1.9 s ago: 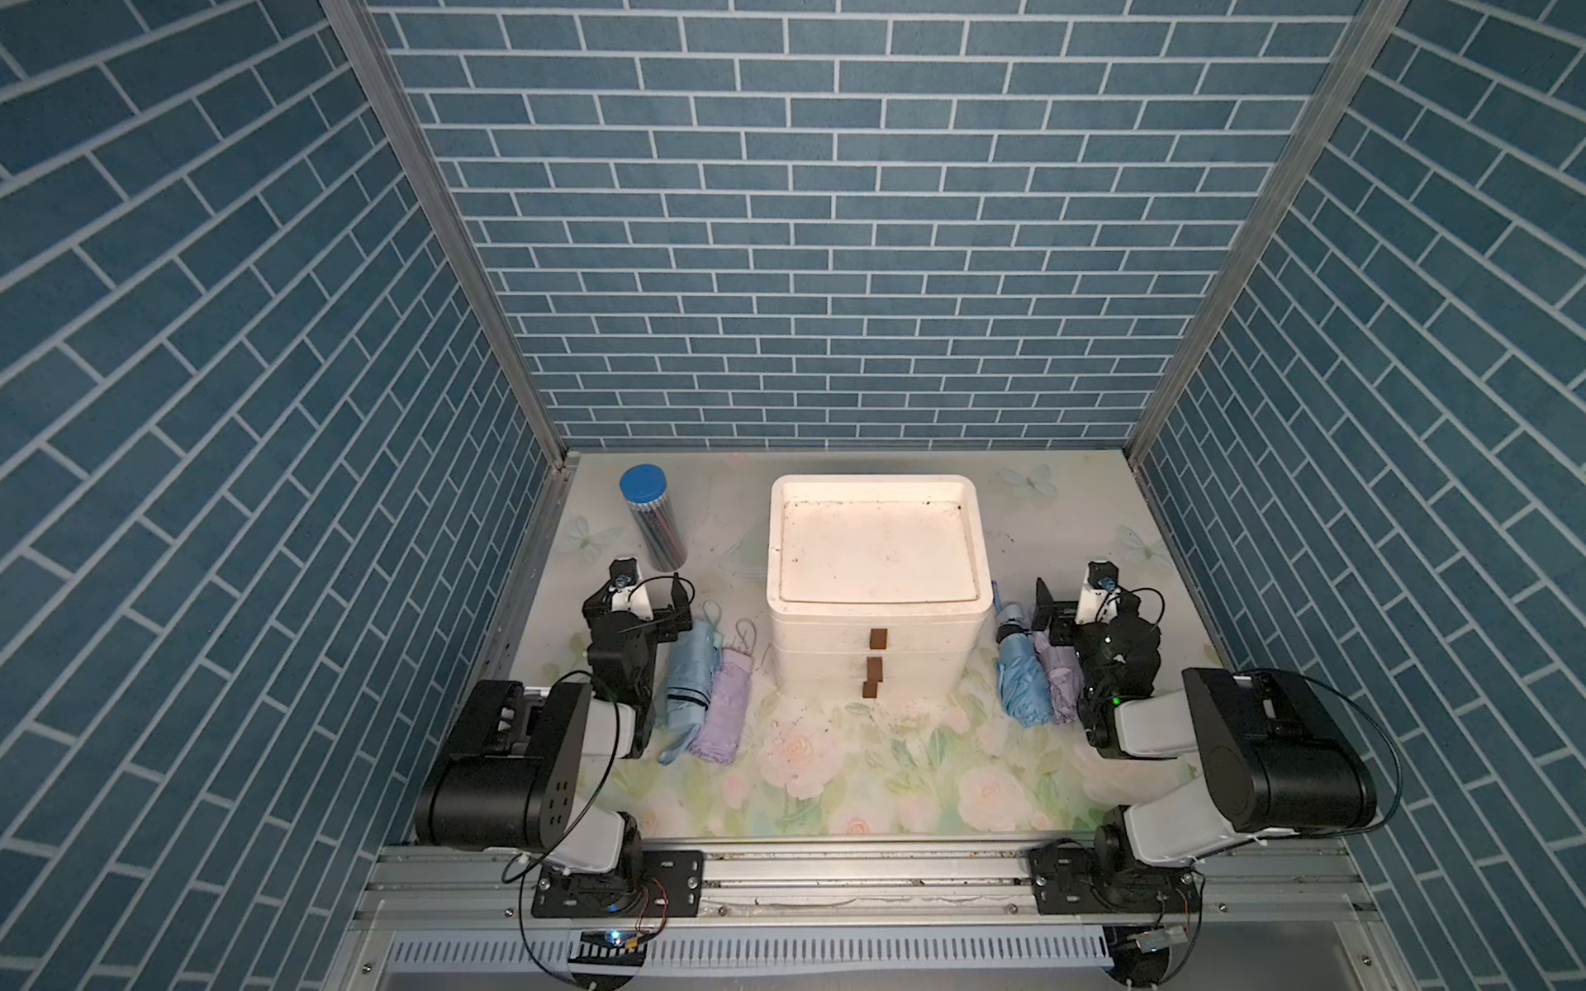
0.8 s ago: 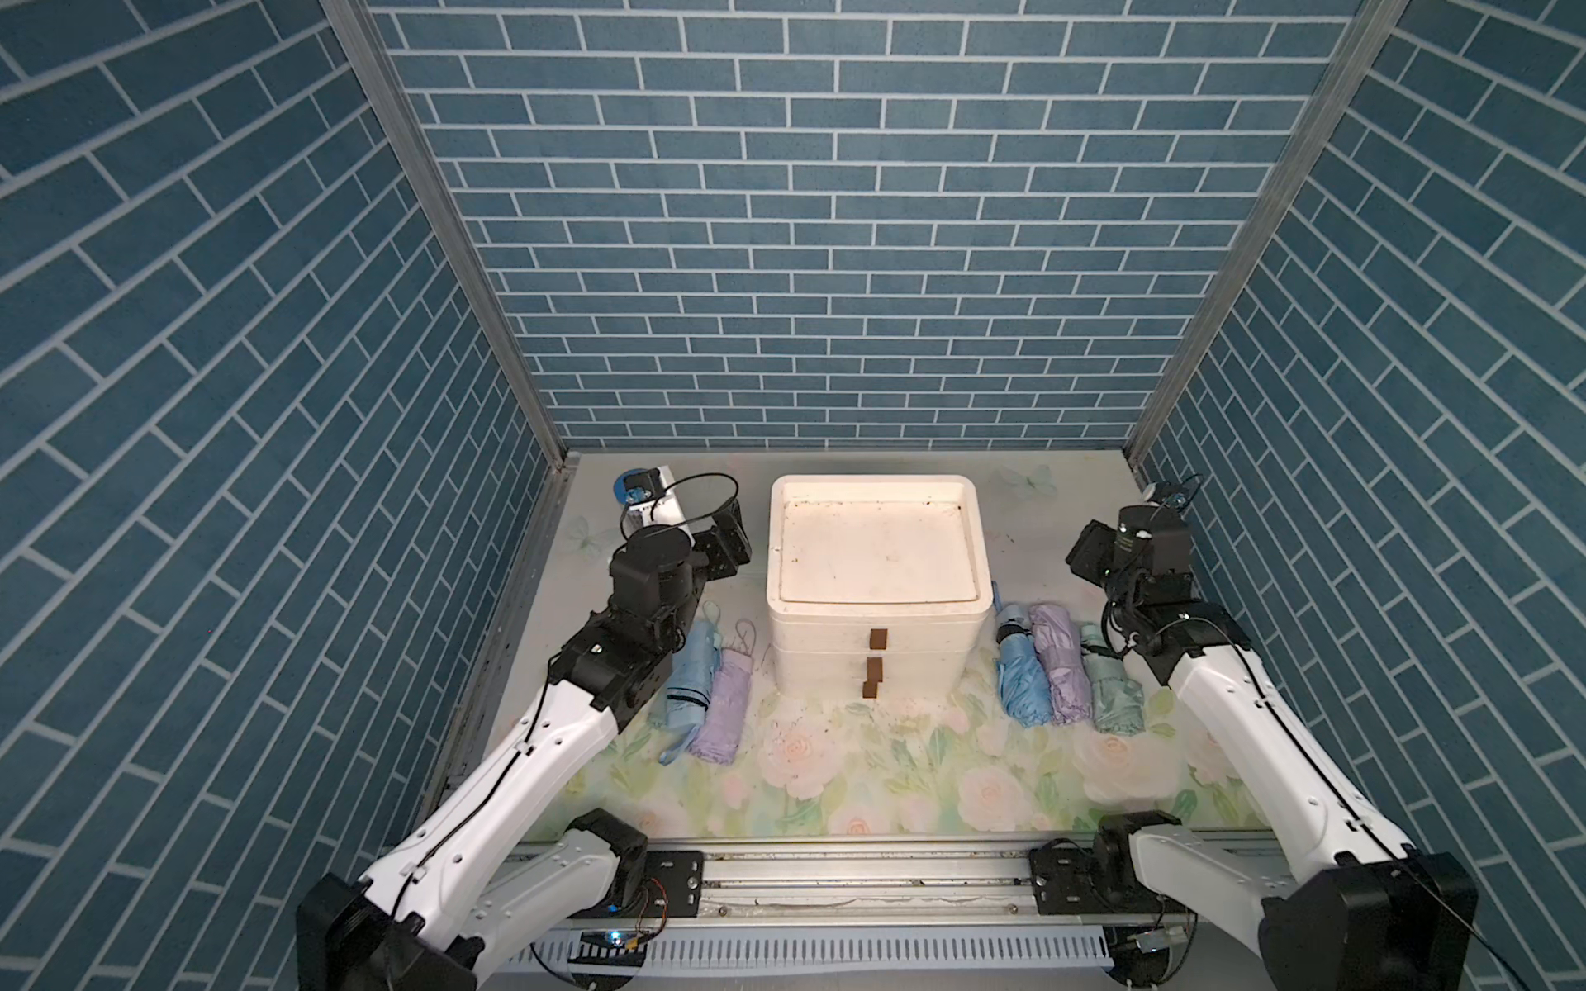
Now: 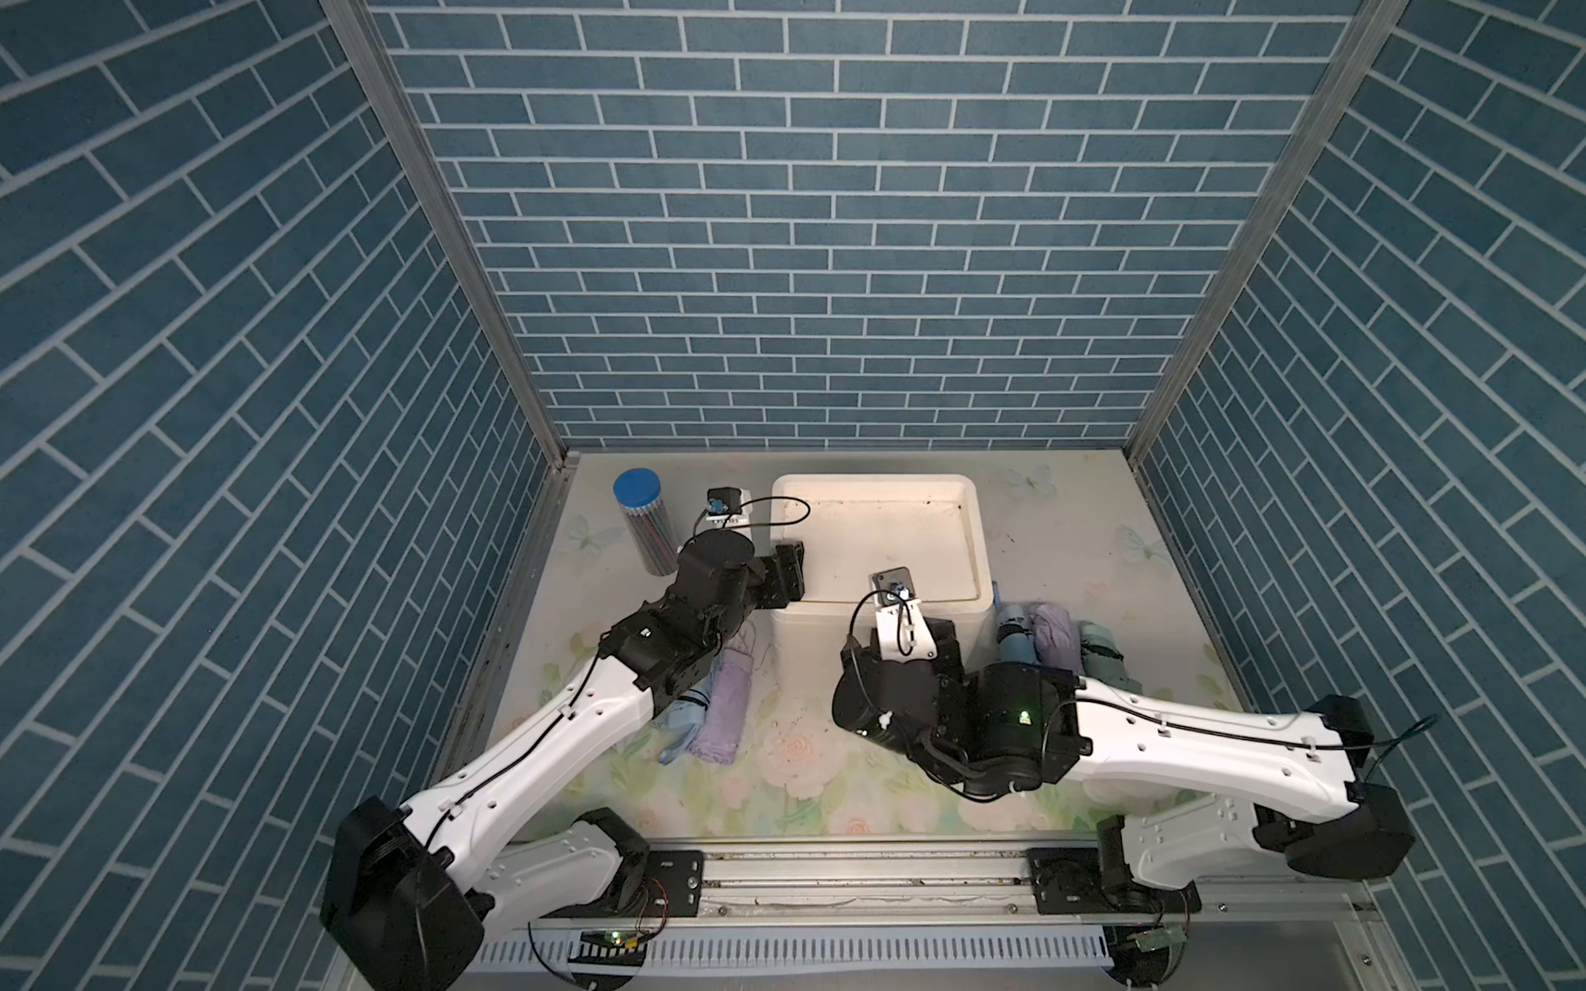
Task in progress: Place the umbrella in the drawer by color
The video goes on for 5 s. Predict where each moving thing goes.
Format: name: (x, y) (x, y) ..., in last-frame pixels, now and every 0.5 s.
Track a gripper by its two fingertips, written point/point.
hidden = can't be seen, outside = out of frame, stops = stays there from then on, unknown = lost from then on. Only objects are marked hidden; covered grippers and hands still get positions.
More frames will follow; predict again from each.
white drawer cabinet: (877, 585) (880, 575) (878, 562) stops
white drawer with brown tab: (877, 585) (880, 575) (880, 561) (880, 554) (880, 552) (885, 598) (887, 623) stops
white drawer with brown tab: (875, 619) (877, 609) (877, 595) (877, 588) (877, 585) hidden hidden hidden hidden hidden hidden
left gripper: (738, 545)/(800, 545) (748, 528)/(796, 523) (757, 522)/(797, 517) (763, 520)/(796, 515) (766, 520)/(793, 515) (766, 520)/(793, 515) (766, 520)/(793, 515) (766, 520)/(793, 515) (747, 502)/(785, 495) (707, 488)/(767, 476) (714, 535)/(770, 524)
right gripper: (845, 649)/(907, 649) (865, 632)/(900, 627) (872, 614)/(898, 611) (878, 609)/(896, 606) (882, 612)/(895, 609) (885, 663)/(898, 661) (888, 691)/(900, 689) (887, 699)/(907, 694) (924, 656)/(968, 644) (1009, 601)/(1057, 597) (999, 639)/(1048, 637)

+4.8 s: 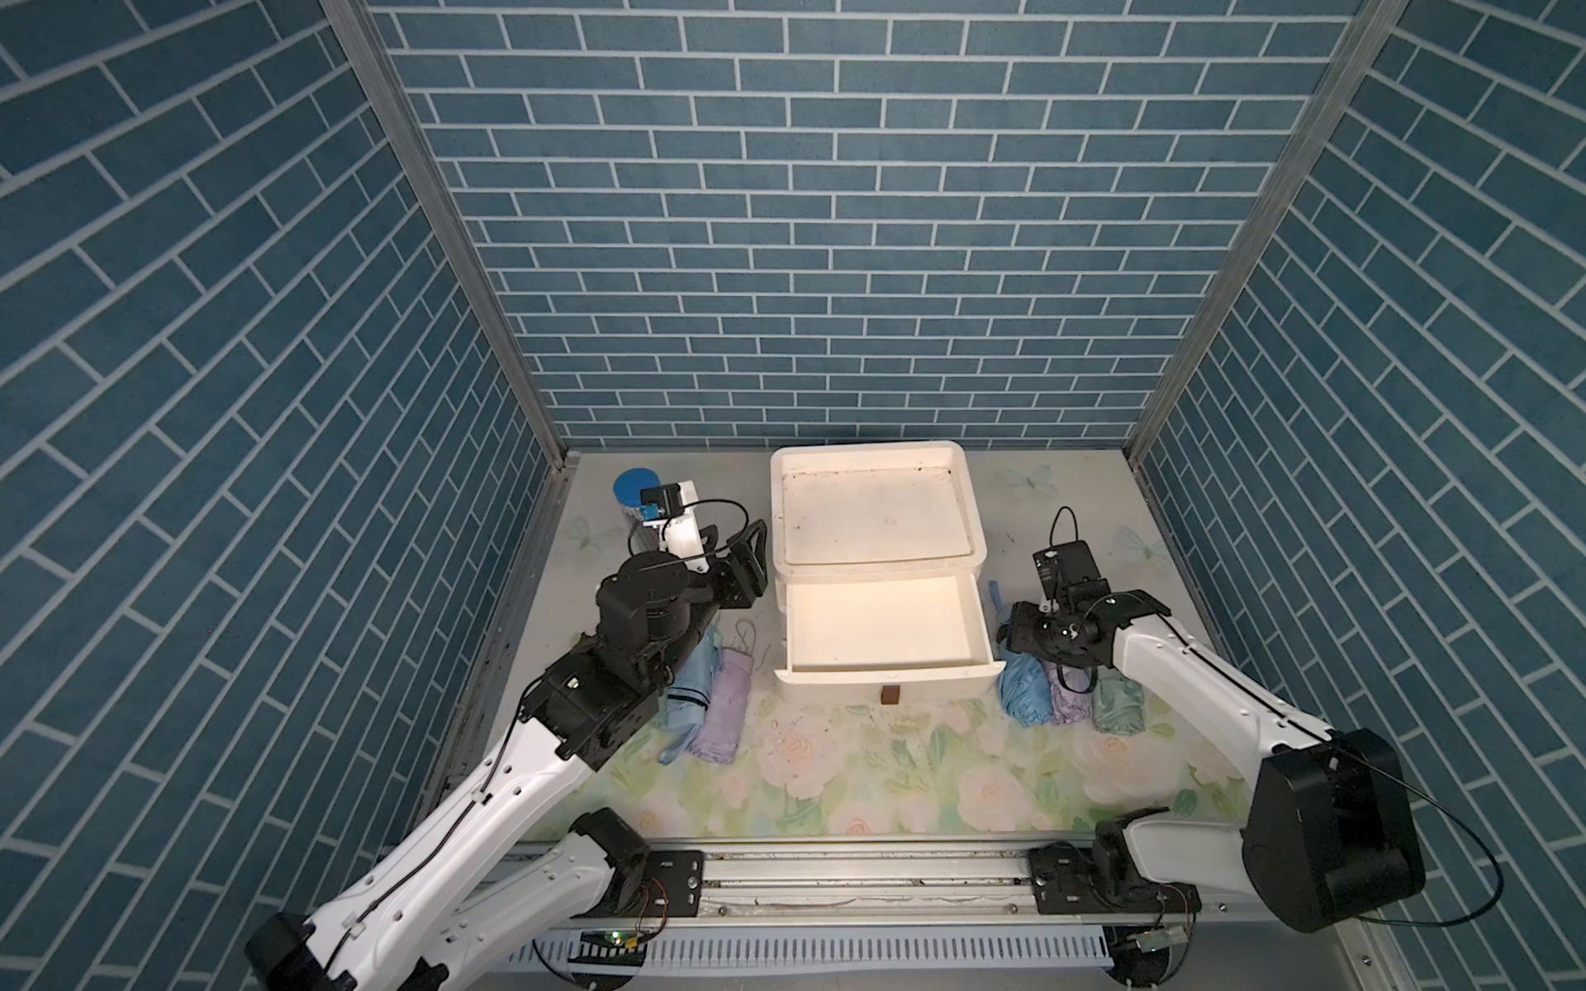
blue umbrella with black strap: (1021, 664) (1021, 663) (1021, 659) (1032, 536) (902, 541) (885, 538) (883, 534) (879, 545) (889, 588) (887, 637) (885, 639)
left gripper: (704, 533)/(763, 520) (725, 538)/(777, 528) (728, 538)/(780, 528) (754, 505)/(809, 506) (840, 522)/(873, 539) (855, 534)/(879, 548) (853, 540)/(871, 550) (850, 549)/(866, 560) (864, 585)/(882, 603) (826, 600)/(855, 622) (676, 542)/(740, 536)
right gripper: (999, 634)/(1051, 632) (1000, 644)/(1044, 642) (1003, 644)/(1039, 642) (1030, 522)/(1047, 536) (902, 529)/(921, 527) (887, 528)/(905, 523) (917, 514)/(938, 520) (984, 504)/(1010, 531) (1030, 535)/(1051, 562) (1012, 544)/(1033, 569) (969, 550)/(989, 577)

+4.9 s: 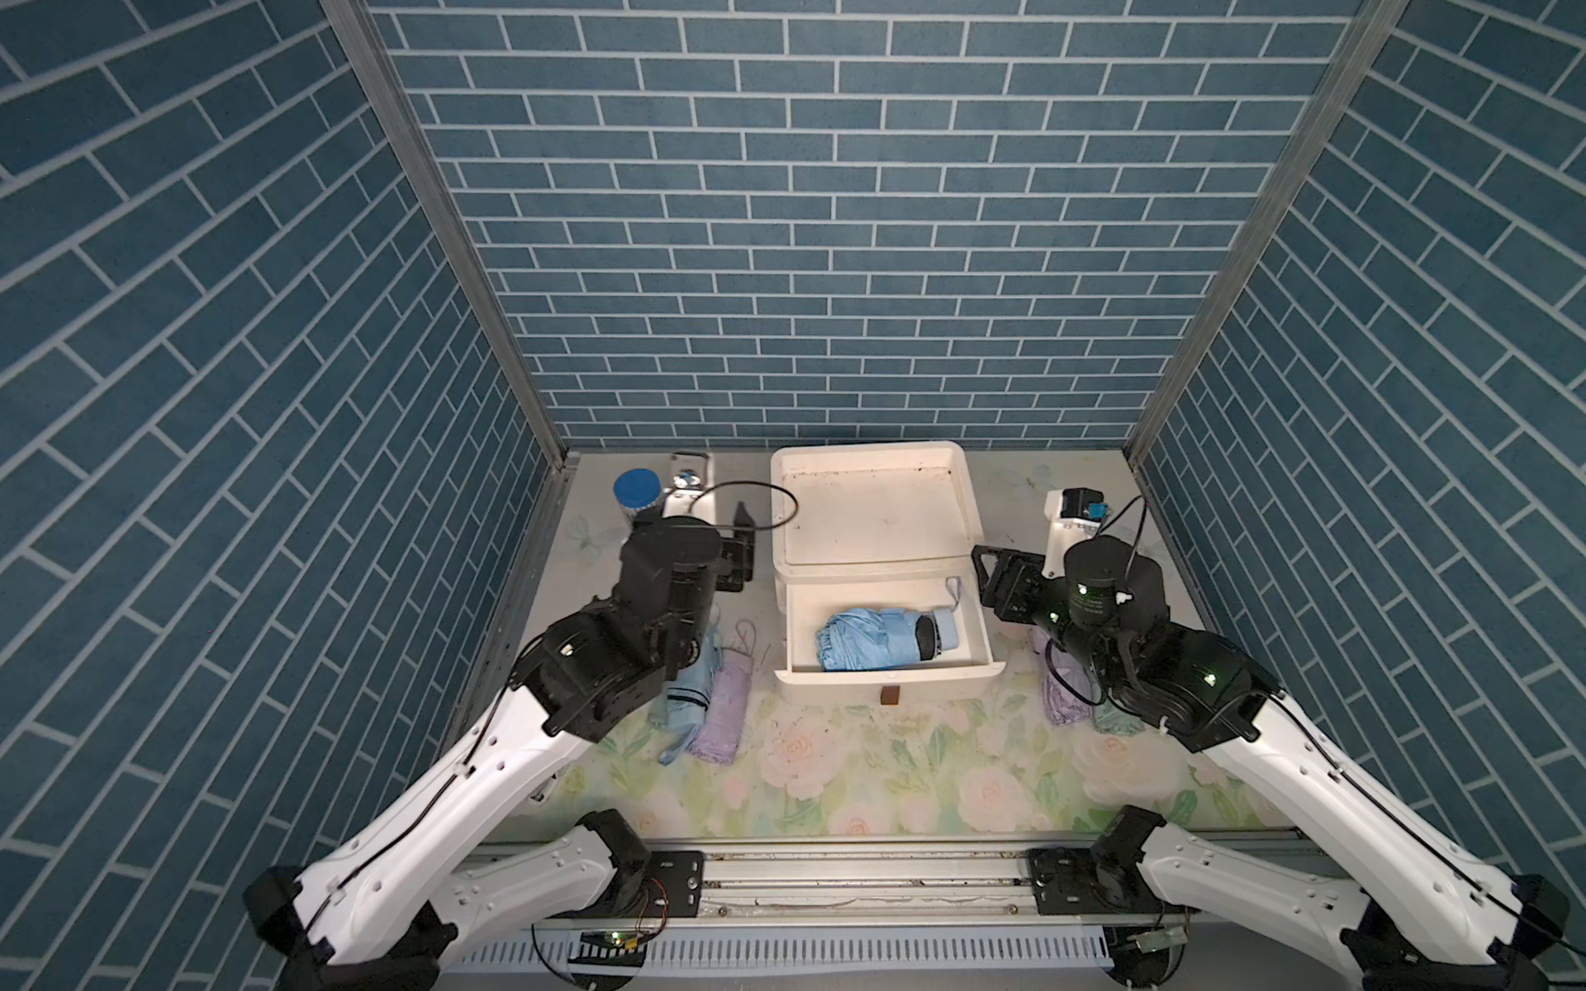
blue umbrella with striped band: (689, 686) (689, 686) (691, 684) (687, 670) (680, 649) (773, 578) (846, 612) (853, 602) (855, 595) (857, 597) (885, 614)
left gripper: (679, 513)/(746, 505) (667, 659)/(719, 657) (676, 672)/(713, 673) (674, 657)/(708, 659) (668, 628)/(704, 628) (755, 573)/(787, 586) (826, 603)/(850, 629) (829, 601)/(855, 626) (828, 597)/(857, 622) (819, 601)/(873, 630) (775, 548)/(860, 567)
right gripper: (974, 550)/(994, 577) (949, 548)/(969, 577) (945, 551)/(965, 579) (935, 550)/(957, 577) (921, 546)/(946, 573) (892, 534)/(916, 559) (883, 543)/(908, 564) (889, 562)/(907, 584) (885, 576)/(905, 594) (893, 582)/(909, 592) (923, 593)/(939, 605)

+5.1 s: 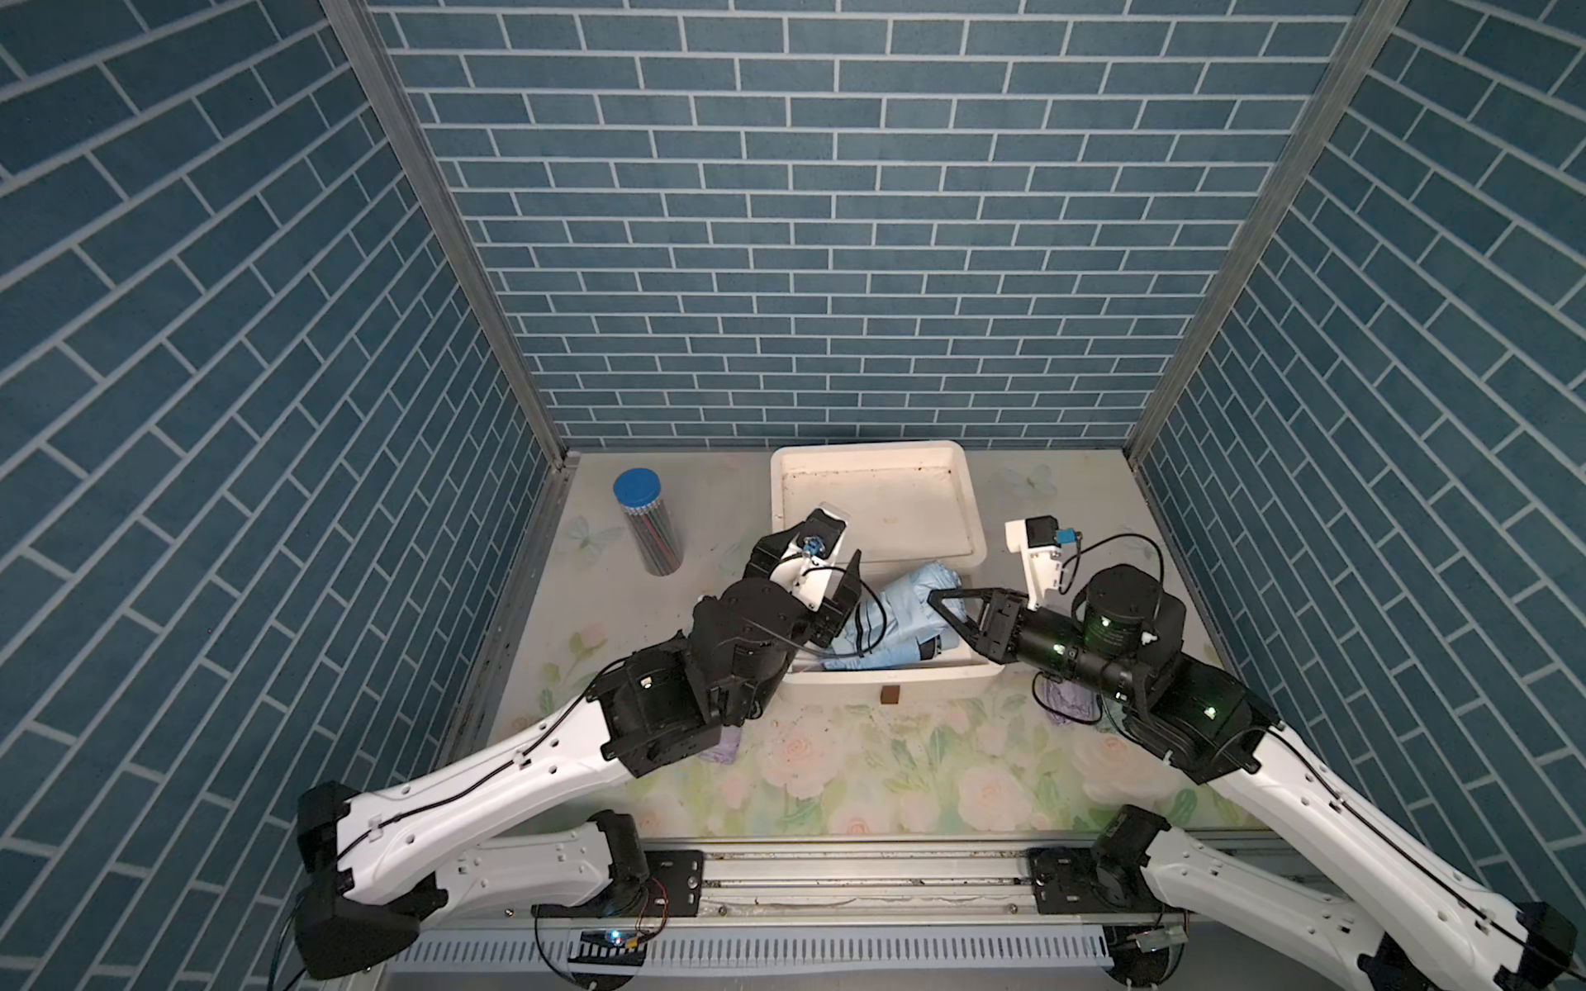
white drawer with brown tab: (887, 629) (887, 629) (887, 629) (887, 629) (887, 629) (887, 629) (887, 629) (887, 629) (887, 622) (885, 602) (885, 595)
blue umbrella with black strap: (885, 639) (885, 637) (886, 614) (888, 606) (890, 605) (890, 605) (890, 605) (890, 605) (888, 597) (886, 579) (885, 572)
blue umbrella with striped band: (890, 617) (890, 624) (880, 612) (871, 632) (870, 649) (870, 649) (870, 649) (870, 649) (870, 641) (870, 620) (870, 612)
left gripper: (768, 540)/(857, 557) (726, 520)/(803, 513) (740, 530)/(808, 526) (739, 531)/(804, 528) (734, 533)/(800, 528) (734, 533)/(796, 528) (744, 531)/(806, 526) (759, 532)/(807, 528) (764, 535)/(799, 532) (765, 533)/(802, 529) (762, 518)/(806, 512)
right gripper: (927, 595)/(944, 607) (929, 609)/(947, 617) (915, 600)/(933, 606) (904, 610)/(926, 616) (904, 602)/(934, 609) (878, 687)/(921, 666) (881, 739)/(928, 715) (873, 728)/(923, 711) (863, 696)/(908, 688) (872, 666)/(904, 660) (873, 654)/(901, 649)

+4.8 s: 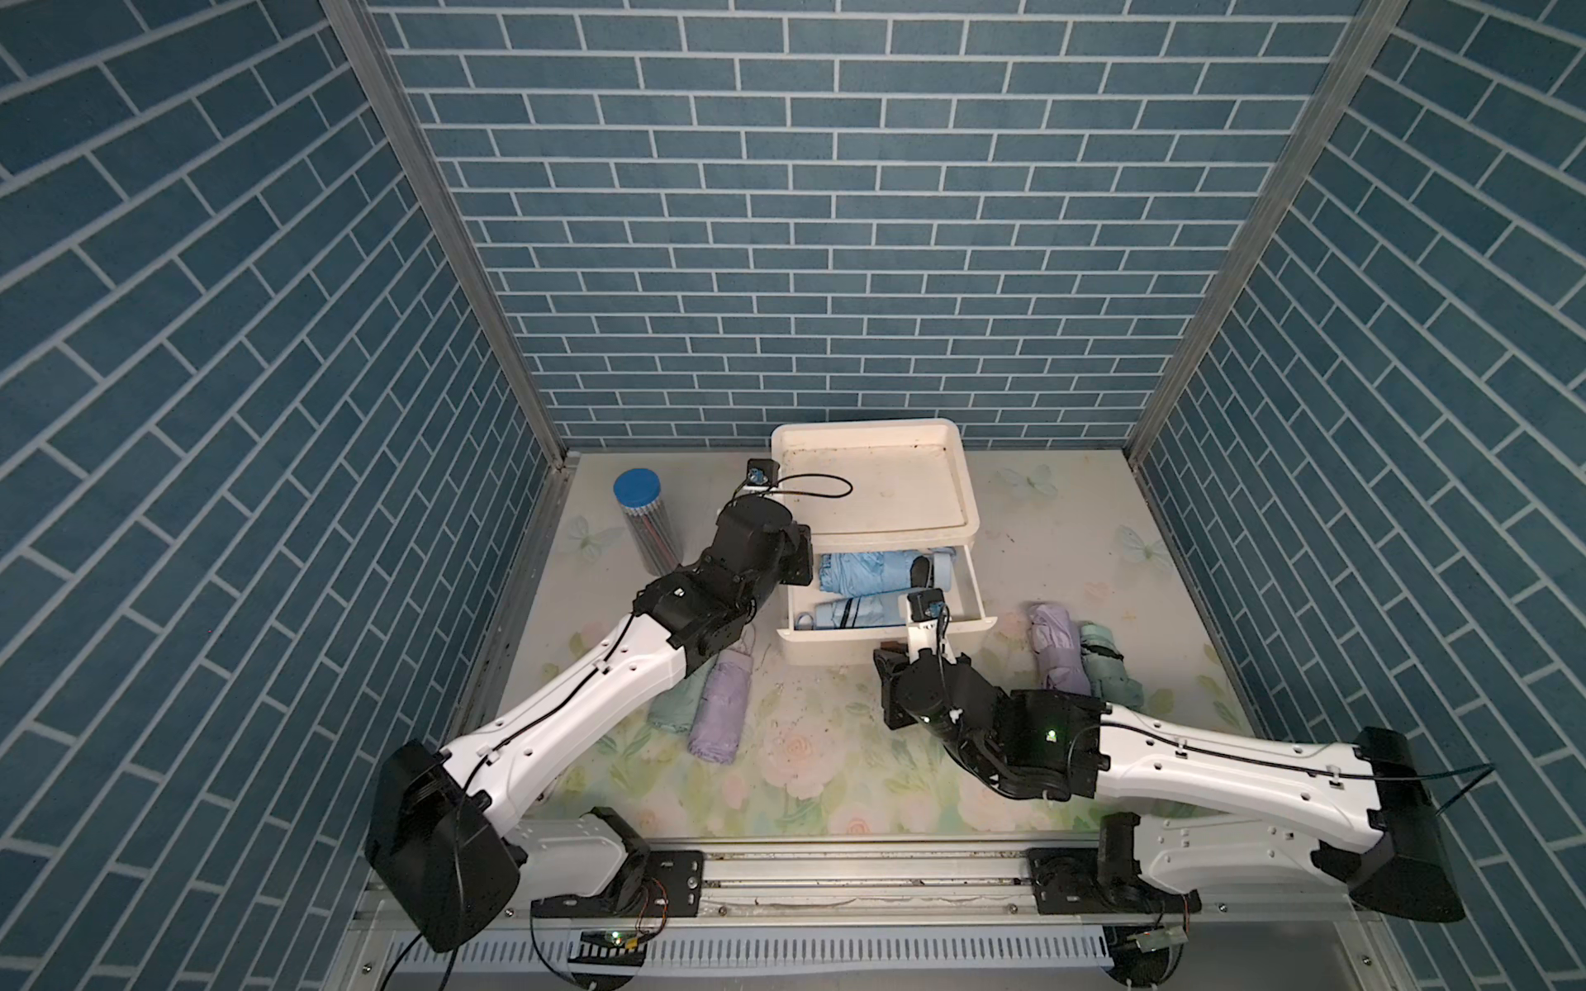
white drawer with brown tab: (885, 595) (885, 595) (877, 597) (877, 597) (877, 582) (875, 552) (873, 538) stops
blue umbrella with striped band: (870, 612) (870, 612) (862, 617) (862, 615) (865, 600) (865, 572) hidden hidden hidden hidden hidden
left gripper: (766, 533)/(803, 528) (756, 495)/(810, 488) (766, 503)/(800, 498) stops
right gripper: (875, 654)/(902, 649) (870, 654)/(900, 649) (860, 669)/(890, 661) (863, 664)/(891, 658) (870, 637)/(895, 634) (865, 600)/(892, 597) (865, 587)/(891, 587) (875, 595)/(905, 595) (882, 630)/(919, 627) (873, 623)/(898, 619) (867, 618)/(885, 613)

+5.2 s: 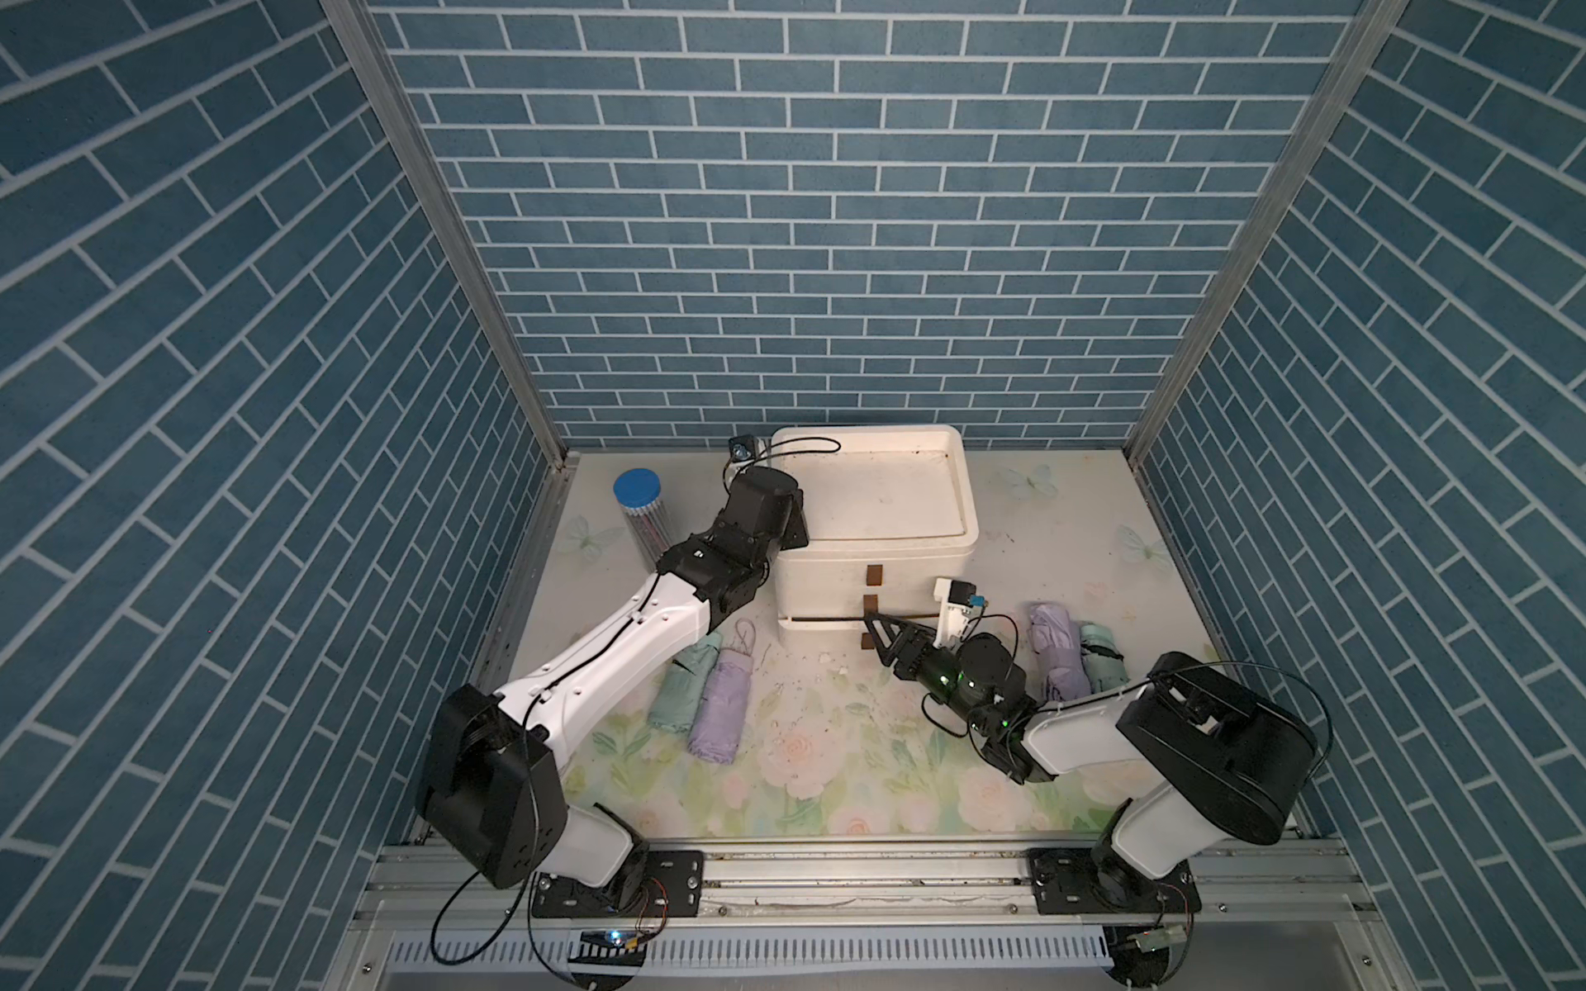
white drawer with brown tab: (870, 562) (870, 562) (870, 564) (870, 569) (872, 600) (877, 628) stops
left gripper: (763, 508)/(790, 505) (763, 510)/(790, 508) (763, 510)/(790, 508) (761, 510)/(788, 508) (761, 510)/(788, 508) (761, 510)/(788, 508) (760, 510)/(791, 507) (754, 507)/(799, 502) (720, 493)/(782, 486) (709, 533)/(768, 525) (711, 531)/(770, 523)
right gripper: (865, 617)/(882, 612) (867, 612)/(877, 607) (863, 612)/(875, 608) (865, 614)/(877, 611) (867, 659)/(879, 657) (878, 696)/(890, 694) (888, 687)/(914, 682) (941, 627)/(988, 623) (1035, 633)/(1088, 635) (1031, 646)/(1085, 646) (1031, 640)/(1071, 640)

